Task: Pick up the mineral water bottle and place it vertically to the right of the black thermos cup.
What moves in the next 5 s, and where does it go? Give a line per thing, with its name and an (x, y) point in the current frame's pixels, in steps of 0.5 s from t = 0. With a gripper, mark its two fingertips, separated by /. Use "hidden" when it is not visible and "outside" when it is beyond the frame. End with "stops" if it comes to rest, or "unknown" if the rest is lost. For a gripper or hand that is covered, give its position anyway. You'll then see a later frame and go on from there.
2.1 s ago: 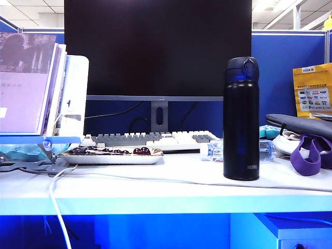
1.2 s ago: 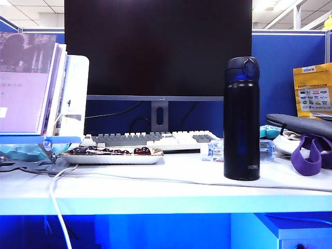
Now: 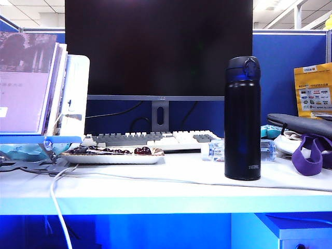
clear mineral water bottle: (239, 150) (239, 150) (239, 150) (239, 150) (239, 150) (239, 150) (239, 150) (239, 150) (240, 150) (240, 147) (238, 131)
robot's right gripper: outside outside (264, 45)/(284, 26) (260, 73)/(270, 54) (263, 107)/(269, 88) (270, 128)/(270, 110) (275, 146)/(271, 127) (273, 153)/(267, 134) (272, 160)/(267, 142) (271, 151)/(269, 143) (264, 135)/(265, 126)

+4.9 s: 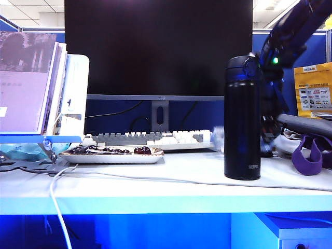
clear mineral water bottle: (239, 141) (234, 101) (231, 35) hidden hidden hidden hidden (307, 2) (302, 22) (285, 50) (286, 70)
robot's right gripper: (268, 144)/(268, 135) (257, 108)/(260, 100) (254, 43)/(261, 35) outside outside outside outside (306, 2)/(321, 4) (304, 57)/(320, 57) (292, 91)/(308, 90) (290, 109)/(306, 111)

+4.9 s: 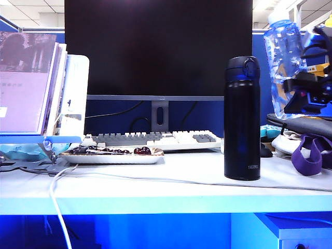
clear mineral water bottle: (286, 67) (286, 92) (282, 102) (281, 110) (279, 121) (266, 148) (262, 155) (264, 156) stops
robot's right gripper: (290, 109)/(306, 110) (292, 134)/(308, 136) (279, 142)/(292, 145) (281, 153)/(295, 156) (279, 162)/(293, 164) (272, 157)/(292, 161) (271, 155)/(292, 159) (276, 101)/(294, 106) (257, 86)/(273, 89) (256, 115)/(273, 119) (247, 135)/(269, 142)

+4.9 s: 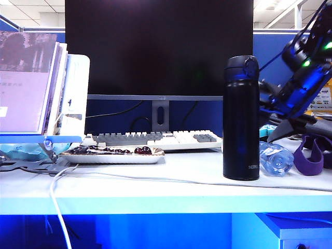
clear mineral water bottle: (265, 156) (266, 156) (267, 155) (271, 126) (283, 24) hidden (288, 4) (297, 53) (294, 77) (286, 96) (284, 107)
robot's right gripper: (249, 135)/(269, 140) (251, 141)/(275, 147) (250, 151)/(267, 155) (253, 133)/(265, 135) (266, 17)/(277, 20) outside outside (279, 21)/(292, 23) (280, 42)/(294, 42) (271, 71)/(284, 70) (269, 78)/(282, 77)

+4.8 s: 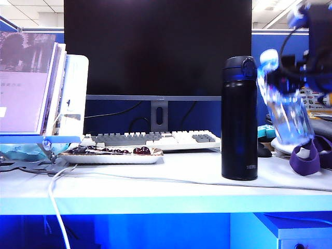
clear mineral water bottle: (285, 100) (282, 118) (275, 121) (266, 125) (265, 134) (268, 135) (269, 135) (266, 133) (264, 130) (266, 130) (269, 131)
robot's right gripper: (270, 75)/(283, 73) (267, 89)/(280, 89) (262, 104)/(274, 104) (253, 102)/(265, 102) (252, 112)/(264, 112) (255, 115)/(270, 115) (256, 115)/(270, 115) (254, 113)/(268, 112) (254, 107)/(271, 106) (257, 108)/(273, 107) (259, 106)/(277, 106)

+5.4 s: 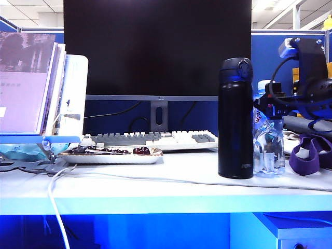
robot's right gripper: (257, 104)/(279, 103) (259, 94)/(281, 94) (259, 92)/(281, 92) (259, 82)/(283, 83) (258, 80)/(283, 81) (279, 22)/(285, 23) outside outside outside outside outside

